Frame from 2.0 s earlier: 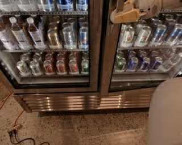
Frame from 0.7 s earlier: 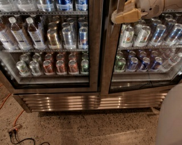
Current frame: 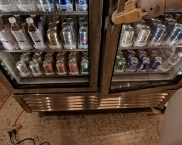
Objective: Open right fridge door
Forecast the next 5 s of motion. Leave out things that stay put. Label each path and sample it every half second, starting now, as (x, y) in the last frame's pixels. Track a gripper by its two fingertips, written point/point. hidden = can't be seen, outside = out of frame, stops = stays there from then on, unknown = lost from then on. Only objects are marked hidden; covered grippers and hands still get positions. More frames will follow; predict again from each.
steel-framed glass fridge door: (143, 45) (138, 44) (136, 44) stops
robot gripper: (113, 14)/(113, 21) (114, 15)/(114, 20) (116, 15)/(117, 20) (130, 13)/(131, 18) outside outside outside (174, 29)/(175, 34) (160, 35)/(161, 41) (143, 43)/(144, 48) (138, 44)/(140, 50)

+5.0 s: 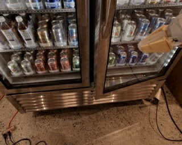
robot gripper: (138, 44)/(140, 50) (128, 45)/(129, 50) (111, 47)/(111, 52) (96, 49)/(96, 54) (90, 48)/(90, 54) (79, 45)/(79, 50) (68, 42)/(68, 47) (61, 40)/(61, 45) (61, 42)/(61, 47) (66, 46)/(66, 51) (71, 49)/(71, 53)

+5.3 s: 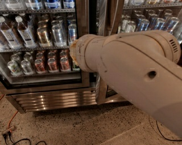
steel-framed glass fridge door: (139, 46) (139, 47) (139, 47) (140, 47) (140, 48) (140, 48) (141, 48) (141, 49) (141, 49) (141, 49) (139, 50)
robot gripper: (70, 48)/(71, 53) (70, 48)/(71, 52) (73, 45)/(73, 50) (77, 41)/(77, 46) (81, 39)/(81, 44) (84, 39)/(84, 43) (86, 39)/(86, 43) (88, 40)/(88, 44) (89, 41)/(89, 45) (92, 41)/(92, 46) (95, 41)/(95, 46)

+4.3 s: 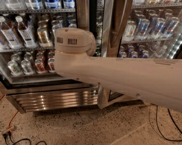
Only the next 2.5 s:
steel-framed glass fridge door: (142, 49) (140, 50) (138, 51) (148, 54) (161, 57) (164, 58)
robot gripper: (90, 41)/(90, 46) (94, 41)/(94, 46) (98, 42)/(98, 46) (101, 41)/(101, 46) stops

